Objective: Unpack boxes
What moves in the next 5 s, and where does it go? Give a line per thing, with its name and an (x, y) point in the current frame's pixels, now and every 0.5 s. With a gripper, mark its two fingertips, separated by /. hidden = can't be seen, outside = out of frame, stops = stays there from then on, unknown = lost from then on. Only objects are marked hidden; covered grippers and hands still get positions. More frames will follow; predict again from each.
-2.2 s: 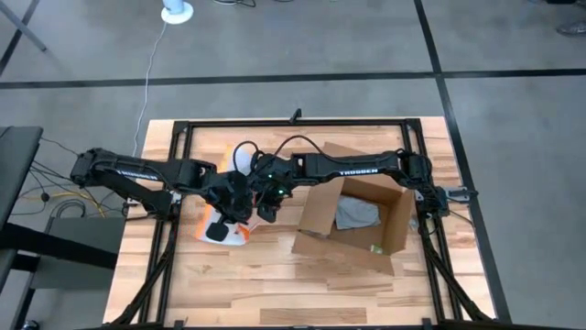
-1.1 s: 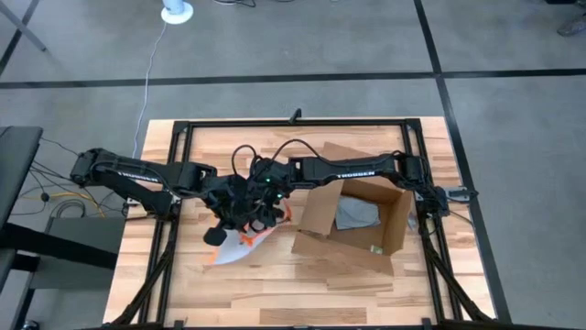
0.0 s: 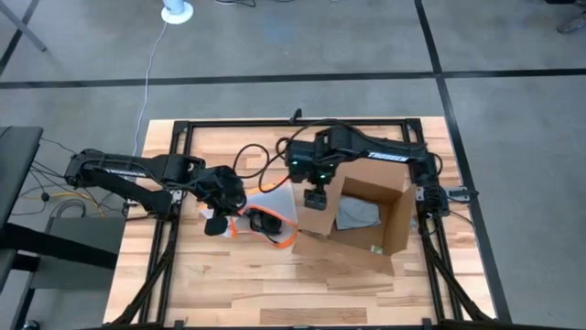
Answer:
open cardboard box: (354, 213) (352, 212) (341, 210) (338, 211) (351, 216) (359, 218) (360, 216) (363, 213) (363, 223) stops
folded gray cloth: (357, 213) (355, 212) (349, 211) (348, 211) (360, 216) (367, 219) (369, 220) stops
clear packet with pink contents: hidden hidden hidden (307, 219) (320, 225) (328, 226) (330, 223) (331, 221) (329, 231) (329, 228) (330, 223)
white printed card: hidden hidden hidden (310, 223) (323, 228) (330, 229) (332, 226) (333, 223) (331, 233) (331, 230) (331, 225)
small green box: (376, 250) (374, 250) (366, 247) (364, 247) (379, 253) (389, 255) (391, 253) (396, 244) (396, 239) stops
right gripper: (306, 189)/(303, 174) (336, 202)/(331, 187) (322, 212)/(317, 198) (299, 190)/(294, 183) (310, 192)/(306, 186) (329, 205)/(325, 197) (346, 220)/(343, 209) (351, 223)/(347, 211) (356, 232)/(353, 215) (358, 232)/(353, 214) (362, 230)/(357, 219)

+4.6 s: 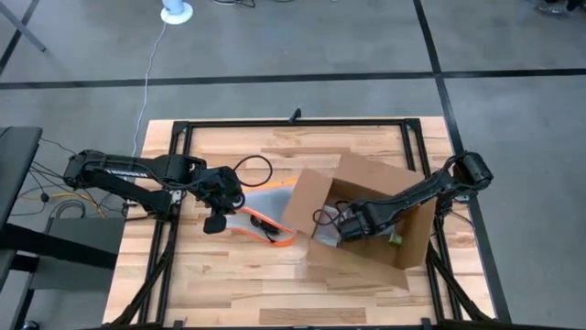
white mesh pouch with orange trim: (258, 210) (258, 211) (258, 212) (258, 212) (257, 211) (258, 210) (254, 212) (242, 214) (241, 211) stops
folded gray cloth: (373, 222) (371, 222) (366, 223) (339, 203) (263, 201) (250, 233) (258, 220) (255, 223) (251, 221) stops
clear packet with pink contents: (329, 227) (329, 222) (323, 215) stops
white printed card: (331, 229) (330, 224) (325, 217) (327, 218) (329, 219) (329, 219) (329, 219) (329, 219) (329, 219) (329, 219) hidden
small green box: (396, 239) (392, 239) (381, 242) (386, 242) stops
right gripper: (359, 232)/(353, 214) (360, 229)/(356, 220) (353, 226)/(352, 222) (330, 211)/(328, 206) (273, 212)/(271, 207) (253, 237)/(251, 232) (250, 221)/(248, 216) (243, 223)/(241, 217) (260, 216)/(255, 204) (323, 217)/(318, 204) (325, 223)/(318, 208)

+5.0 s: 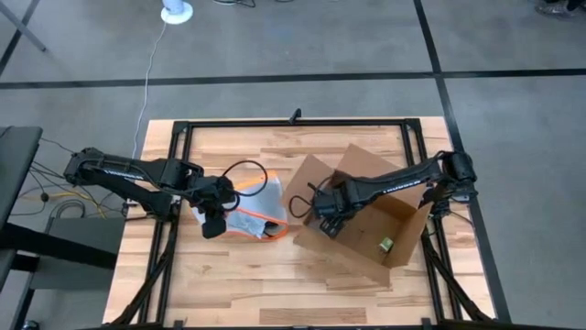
clear packet with pink contents: (327, 216) (323, 217) (320, 215) (312, 208) (304, 200) (294, 196) (278, 206) (262, 216) (254, 219) (246, 219) (240, 213)
left gripper: (224, 214)/(227, 213) (225, 212)/(228, 210) (225, 212)/(228, 210) (224, 211)/(227, 210) (223, 211)/(226, 209) (223, 211)/(226, 210) (228, 214)/(231, 212) (233, 217)/(236, 215) (236, 219)/(238, 217) (229, 215)/(232, 213) (226, 203)/(229, 201)
right gripper: (325, 223)/(318, 208) (326, 221)/(320, 207) (325, 216)/(321, 209) (319, 209)/(315, 202) (313, 201)/(310, 196) (303, 197)/(300, 192) (277, 203)/(274, 198) (251, 210)/(249, 205) (248, 211)/(244, 203) (277, 206)/(270, 194) (318, 200)/(313, 187)

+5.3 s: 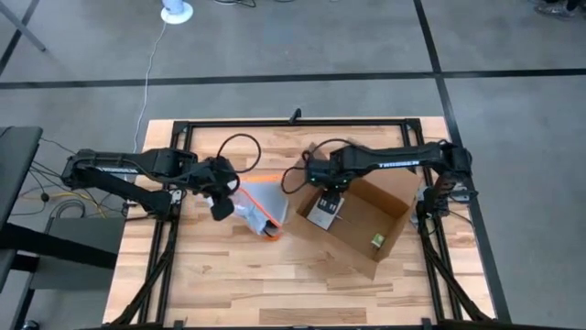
open cardboard box: (350, 210) (347, 209) (346, 212) (342, 221) (341, 222) (339, 223) (340, 226) (346, 231) (351, 236) stops
white printed card: (326, 209) (323, 208) (320, 212) (317, 226) (315, 227) (313, 228) (313, 230) (316, 232) (319, 233) stops
small green box: (377, 240) (375, 240) (376, 242) (379, 246) (378, 246) (378, 246) (378, 248) (380, 256) (382, 263) stops
left gripper: (231, 193)/(233, 192) (233, 191)/(235, 190) (232, 193)/(235, 191) (229, 197)/(232, 196) (227, 199)/(229, 197) (224, 200)/(227, 198) (222, 201)/(225, 199) (220, 201)/(223, 199) (218, 202)/(221, 200) stops
right gripper: (327, 204)/(322, 190) (328, 206)/(324, 192) (331, 212)/(327, 198) (333, 222)/(327, 208) (325, 228)/(321, 214) (318, 234)/(315, 219) (315, 238)/(312, 224) (319, 240)/(315, 226) (322, 242)/(317, 229) stops

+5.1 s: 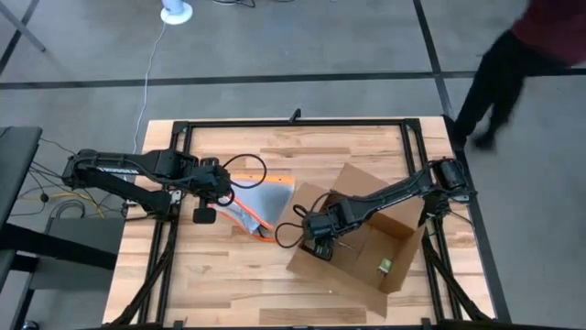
open cardboard box: (353, 237) (353, 235) (353, 236) (352, 238) (349, 239) (345, 239) (345, 238) (347, 235) (338, 237) (331, 239) (318, 241)
white printed card: (320, 236) (320, 237) (320, 237) (319, 237) (318, 233) (316, 229) (317, 230) (318, 229) (311, 234) (306, 236) (293, 237)
small green box: (385, 266) (387, 258) (387, 258) (386, 259) (381, 263) (376, 266) (376, 266) (376, 264) (373, 262) (369, 261) (355, 264)
right gripper: (321, 245)/(317, 232) (326, 243)/(320, 230) (329, 242)/(320, 229) (330, 240)/(320, 226) (329, 237)/(320, 223) (329, 234)/(320, 221) (330, 235)/(324, 221) (325, 230)/(321, 215) (325, 236)/(320, 222) (318, 242)/(310, 228) (303, 241)/(295, 229)

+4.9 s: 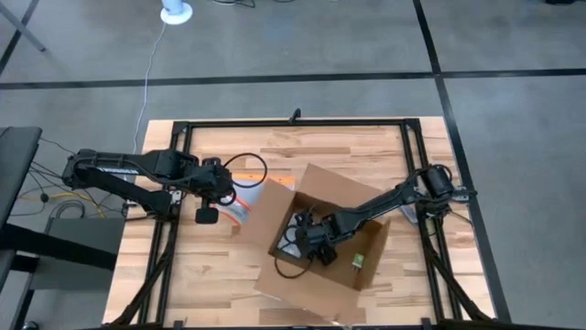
open cardboard box: (320, 240) (311, 245) stops
small green box: (357, 261) (344, 273) (344, 274) (344, 274) (343, 275) (343, 275) (343, 275) (343, 275) (343, 275) (341, 276) (336, 280)
left gripper: (217, 202)/(220, 200) (218, 202)/(221, 200) (217, 202)/(221, 199) (216, 202)/(221, 198) (215, 203)/(221, 197) (215, 203)/(223, 188) (247, 223)/(255, 206) (273, 225)/(280, 210) (294, 228)/(301, 214) (300, 234)/(307, 221) (303, 238)/(310, 226)
right gripper: (305, 241)/(297, 228) (297, 242)/(289, 230) (298, 239)/(292, 227) (300, 236)/(294, 224) (301, 234)/(297, 221) (301, 233)/(298, 220) (309, 245)/(304, 232) (321, 238)/(316, 224) (335, 234)/(329, 218) (353, 240)/(348, 219) (364, 258)/(366, 243)

